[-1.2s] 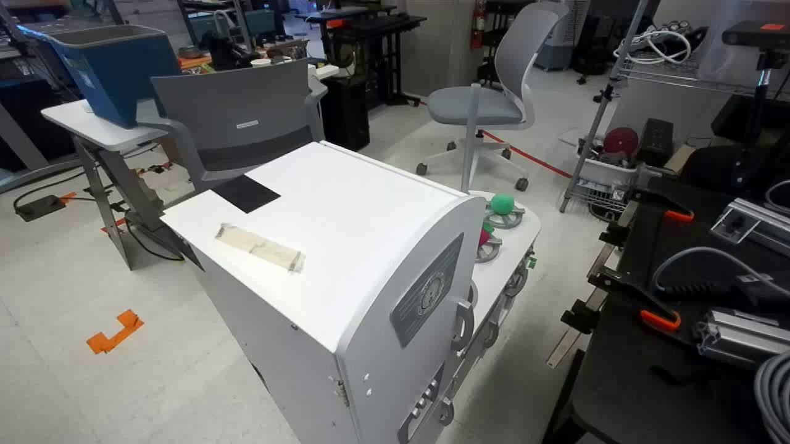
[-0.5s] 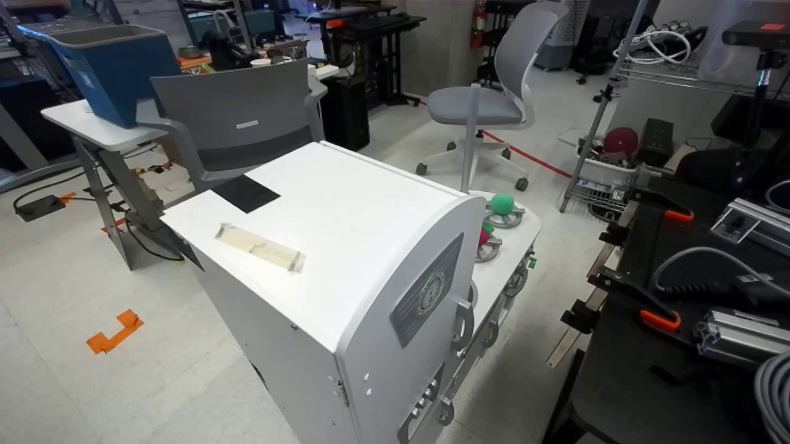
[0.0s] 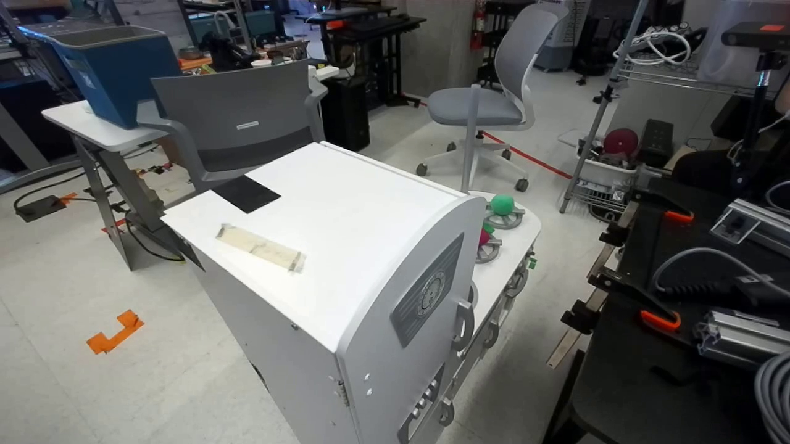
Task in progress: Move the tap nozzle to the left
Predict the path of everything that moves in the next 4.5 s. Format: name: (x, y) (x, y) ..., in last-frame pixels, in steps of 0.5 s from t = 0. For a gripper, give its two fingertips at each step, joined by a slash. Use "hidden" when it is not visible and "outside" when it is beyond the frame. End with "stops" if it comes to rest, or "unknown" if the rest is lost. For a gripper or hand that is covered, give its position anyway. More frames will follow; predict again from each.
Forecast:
gripper: (659, 26)/(668, 28) (553, 112)/(547, 129) (509, 153)/(506, 174) (484, 180)/(486, 203) (447, 182)/(451, 208) (430, 201)/(435, 228) (425, 217)/(431, 240) (452, 234)/(454, 242) (468, 264)/(469, 265) (490, 240)/(489, 252)

